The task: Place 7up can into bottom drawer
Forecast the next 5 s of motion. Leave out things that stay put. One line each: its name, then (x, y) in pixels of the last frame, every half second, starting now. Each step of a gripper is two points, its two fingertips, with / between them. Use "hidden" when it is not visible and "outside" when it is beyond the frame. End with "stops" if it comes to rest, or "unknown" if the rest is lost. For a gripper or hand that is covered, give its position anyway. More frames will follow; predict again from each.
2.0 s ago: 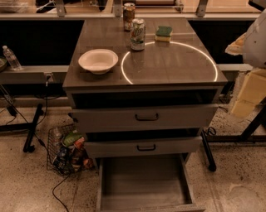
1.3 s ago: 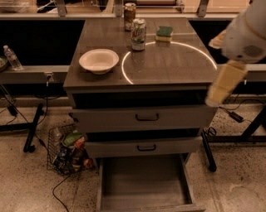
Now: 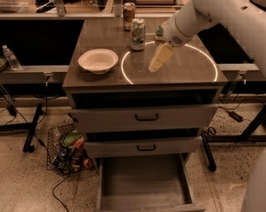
robot gripper with yellow fingers: (152, 70)/(161, 26) (149, 64)/(162, 22) (146, 51)/(165, 13) (140, 46)/(160, 15) (130, 45)/(150, 17) (125, 42)/(140, 20) (123, 35)/(130, 24) (125, 33)/(131, 21) (126, 34)/(133, 19) (131, 38)/(138, 21) (129, 37)/(136, 21)

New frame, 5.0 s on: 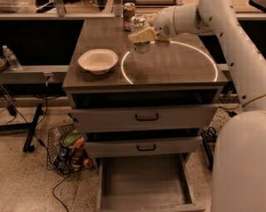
silver and green 7up can: (140, 34) (149, 22) (150, 19) (157, 32) (168, 59) (180, 92) (193, 125) (192, 127) (189, 138) (187, 152) (187, 164)
robot gripper with yellow fingers: (129, 37)/(136, 21) (137, 25)/(142, 10) (136, 20)/(142, 6) (141, 36)/(153, 15) (153, 64)/(165, 41) (167, 99)/(177, 75) (181, 133)/(189, 108) (180, 134)/(188, 109) (178, 145)/(186, 122) (177, 158)/(184, 138) (177, 168)/(184, 152)

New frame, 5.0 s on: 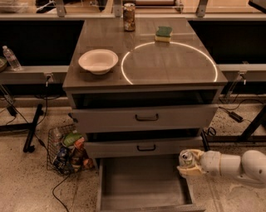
silver and green 7up can: (187, 164) (184, 167) (177, 166) (168, 174) (162, 178) (157, 177) (153, 177) (151, 178) (154, 180) stops
robot gripper with yellow fingers: (177, 168)/(184, 152) (175, 171)/(182, 155) (169, 171)/(175, 155) (161, 178)/(167, 163) (156, 182)/(161, 168) (151, 182)/(156, 168) (147, 183)/(152, 169) (145, 183)/(150, 168) (147, 193)/(156, 161) (155, 192)/(167, 161) (171, 189)/(190, 160)

